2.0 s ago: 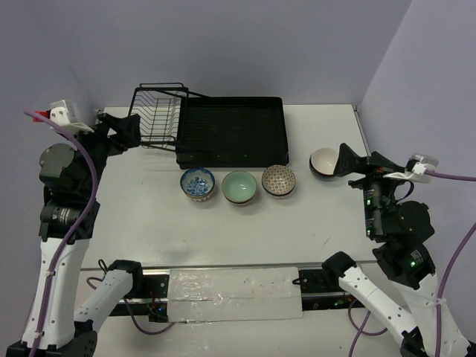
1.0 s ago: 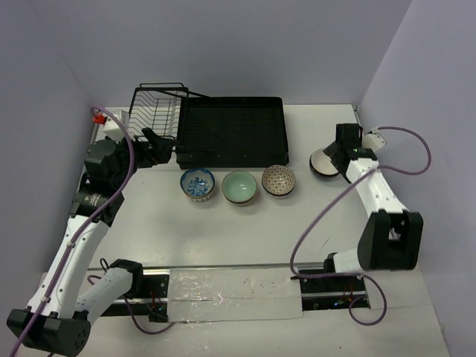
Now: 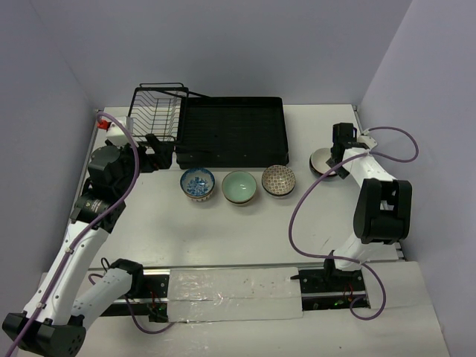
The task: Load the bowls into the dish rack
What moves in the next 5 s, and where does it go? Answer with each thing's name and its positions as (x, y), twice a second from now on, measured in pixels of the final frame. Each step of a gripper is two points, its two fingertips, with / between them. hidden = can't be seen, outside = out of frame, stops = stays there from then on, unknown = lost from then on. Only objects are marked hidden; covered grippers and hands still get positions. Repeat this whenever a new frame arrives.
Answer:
red bowl with white interior: (325, 161) (325, 161) (325, 161) (326, 161) (326, 161) (328, 157) (329, 145) (295, 140) (284, 142) (278, 143) (248, 143)
robot's left gripper: (147, 148)/(173, 145) (147, 148)/(173, 145) (147, 148)/(173, 145) (147, 148)/(173, 145) (147, 148)/(173, 146) (164, 148)/(187, 145) (214, 139)/(236, 137) (256, 139)/(277, 140) (259, 143)/(272, 144) (262, 141)/(263, 141) (226, 136)/(227, 136)
robot's right gripper: (336, 168)/(343, 175) (338, 165)/(344, 170) (339, 168)/(343, 172) (341, 169)/(343, 171) (342, 167)/(343, 167) (344, 162)/(345, 163) (344, 152)/(345, 153) (309, 146)/(310, 146) (300, 147)/(301, 148) (295, 148)/(296, 148) (277, 135)/(301, 142)

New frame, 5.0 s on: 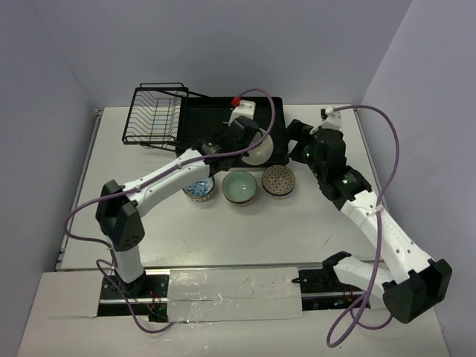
red bowl with white interior: (256, 147) (147, 97) (148, 104) (150, 116) (157, 115) (159, 118) (154, 120) stops
robot's left gripper: (237, 140)/(238, 141) (135, 100)/(136, 100) (141, 96)/(142, 97) (146, 105)/(146, 106) (152, 101)/(153, 102) (159, 107)/(160, 109) (170, 107)/(174, 112) (135, 94)/(160, 91) (136, 115)/(157, 104) (138, 119)/(158, 109) (139, 122)/(157, 112)
robot's right gripper: (276, 137)/(299, 144) (284, 145)/(307, 150) (284, 150)/(308, 155) (284, 152)/(308, 157) (283, 153)/(307, 157) stops

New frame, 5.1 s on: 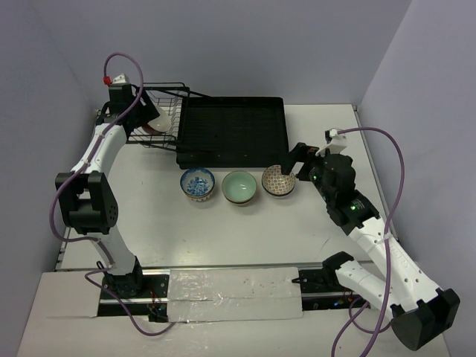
red bowl with white interior: (156, 120) (159, 110) (159, 113) (158, 118) (158, 118) (158, 117) (156, 113) (156, 104) (160, 105) (155, 111) (150, 113)
robot's left gripper: (140, 121)/(158, 112) (159, 111)/(176, 103) (153, 107)/(172, 101) (151, 100)/(170, 104) (160, 122)/(173, 127) (171, 123)/(172, 124) (171, 113)/(173, 113) (160, 97)/(161, 97) (162, 102)/(162, 102) (154, 106)/(155, 105) (145, 108)/(145, 107)

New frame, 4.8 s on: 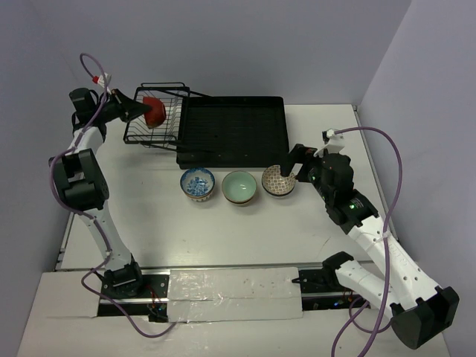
red bowl with white interior: (153, 112) (146, 113) (140, 109) stops
robot's left gripper: (150, 108)/(150, 107) (141, 109)/(141, 108) (135, 110)/(135, 108) (138, 110)/(139, 108) (136, 107)/(137, 106) (137, 107)/(138, 105) (132, 114)/(134, 110) (128, 117)/(133, 108) (122, 117)/(131, 104) (109, 110)/(130, 95) (134, 136)/(158, 127)
robot's right gripper: (280, 157)/(304, 160) (279, 158)/(303, 161) (280, 158)/(303, 161) (279, 158)/(303, 161) (279, 158)/(303, 161) (280, 158)/(304, 160) (280, 157)/(304, 160) (281, 157)/(304, 160) (282, 157)/(306, 160) (313, 156)/(334, 171) (333, 169)/(347, 188)

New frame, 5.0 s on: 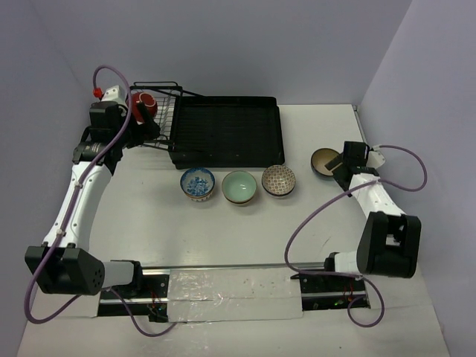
blue bowl with tan interior: (326, 164) (326, 164) (322, 162) (298, 156) (273, 163) (270, 164) (269, 164) (264, 164) (219, 140) (160, 104) (140, 98)
robot's left gripper: (134, 136)/(158, 127) (141, 135)/(165, 127) (145, 135)/(170, 128) (192, 130)/(218, 129) (235, 142)/(258, 145) (241, 150)/(258, 153) (245, 155)/(255, 157) (250, 156)/(250, 156) (214, 137)/(214, 137) (123, 89)/(123, 89) (138, 88)/(138, 88)
robot's right gripper: (333, 169)/(347, 188) (335, 169)/(344, 181) (341, 176)/(341, 176) (315, 163)/(315, 163) (290, 166)/(290, 166) (287, 166)/(287, 166) (286, 167)/(286, 167) (283, 166)/(285, 167) (265, 154)/(288, 158) (269, 157)/(292, 159) (271, 160)/(295, 162)

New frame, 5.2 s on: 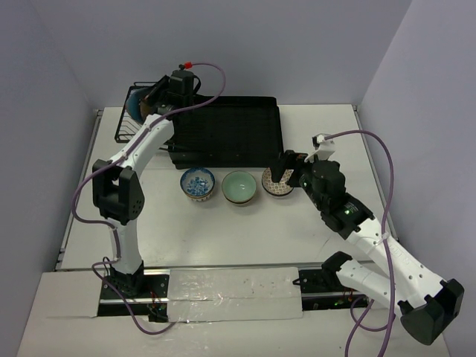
blue bowl with tan interior: (142, 106) (146, 116) (151, 117) (148, 122) stops
robot's left gripper: (138, 94)/(138, 94) (144, 104)/(144, 104) (154, 105)/(155, 106) (170, 108)/(172, 112) (170, 88)/(187, 97) (122, 93)/(151, 85) (112, 122)/(135, 109) (118, 119)/(141, 108) (123, 120)/(145, 109) (127, 118)/(150, 109) (136, 111)/(161, 104)
robot's right gripper: (271, 162)/(295, 163) (271, 163)/(296, 164) (272, 165)/(296, 166) (272, 165)/(297, 166) (273, 164)/(297, 165) (275, 157)/(297, 160) (274, 133)/(292, 138) (278, 143)/(283, 144) stops

